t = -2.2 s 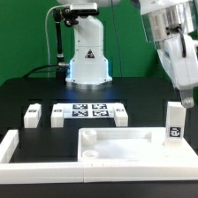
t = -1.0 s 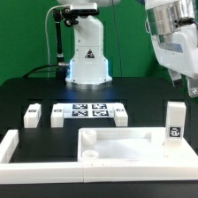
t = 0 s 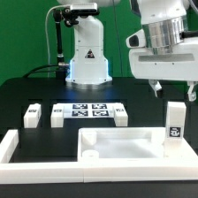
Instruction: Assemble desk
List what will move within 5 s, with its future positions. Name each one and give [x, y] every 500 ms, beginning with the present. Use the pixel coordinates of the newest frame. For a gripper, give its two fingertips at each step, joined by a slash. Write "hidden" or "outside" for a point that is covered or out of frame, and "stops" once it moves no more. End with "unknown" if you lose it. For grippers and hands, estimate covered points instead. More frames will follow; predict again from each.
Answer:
white desk leg: [120, 114] [120, 114] [120, 114] [120, 114] [120, 114] [120, 114] [120, 114] [120, 114] [120, 114] [119, 108] [110, 95]
gripper: [163, 97]/[189, 99] [135, 108]/[163, 107] [124, 117]/[150, 112] [119, 116]/[144, 112] [115, 113]/[140, 108] [111, 118]/[135, 114] [110, 118]/[134, 116] [109, 119]/[132, 117] [115, 118]/[126, 118] [115, 117]/[126, 116] [102, 91]/[113, 89]

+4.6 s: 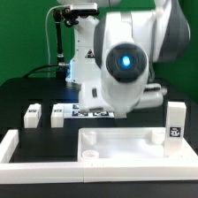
white desk leg: [119, 107] [108, 92] [106, 81] [104, 84] [98, 88] [85, 88] [85, 93] [92, 104] [90, 110] [93, 116] [91, 120]
gripper: [114, 111]/[125, 110] [102, 95]/[114, 93] [99, 81]/[112, 78] [95, 83]/[108, 81] [88, 74]/[103, 71] [70, 70]/[86, 70] [77, 76]/[94, 76] [84, 84]/[101, 84] [75, 95]/[91, 96] [87, 100]/[103, 101] [84, 103]/[100, 104]

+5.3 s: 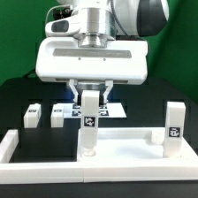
white desk leg: [89, 123] [89, 126] [89, 128] [89, 128] [89, 128] [89, 128] [89, 128] [89, 128] [89, 128] stops
gripper: [82, 105]/[98, 105] [83, 110]/[99, 111] [79, 110]/[101, 112] [72, 110]/[108, 112] [76, 109]/[112, 108] [75, 115]/[110, 112] [74, 113]/[108, 110] [83, 111]/[98, 112] [89, 112]/[97, 115] [95, 112]/[98, 117] [81, 110]/[105, 115]

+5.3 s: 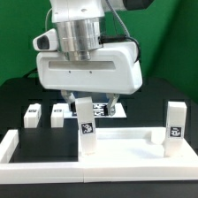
gripper: [75, 112]/[106, 114] [71, 112]/[105, 112] [81, 111]/[95, 113] [84, 111]/[90, 115] [86, 111]/[86, 115] [79, 111]/[96, 117] [73, 113]/[103, 116] [79, 114]/[98, 115] [86, 113]/[96, 116] [98, 115]/[97, 119] [100, 114]/[100, 122]

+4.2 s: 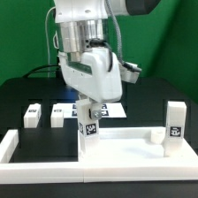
gripper: [88, 113]/[95, 117] [101, 115]/[99, 120] [93, 114]/[105, 121] [84, 115]/[110, 120] [83, 116]/[110, 118] [90, 116]/[100, 119] [92, 117]/[92, 121] [91, 116]/[97, 122] [85, 115]/[107, 118] [71, 118]/[106, 116] [79, 117]/[94, 117]

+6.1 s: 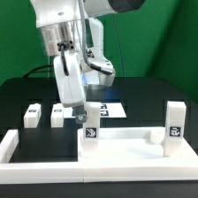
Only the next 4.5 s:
gripper: [83, 115]/[82, 120] [84, 114]/[105, 118] [76, 116]/[109, 116] [84, 116]/[100, 117] [90, 112]/[96, 117] [91, 114]/[87, 120] [90, 115]/[102, 124] [81, 117]/[108, 122] [79, 120]/[104, 122] [81, 120]/[93, 123]

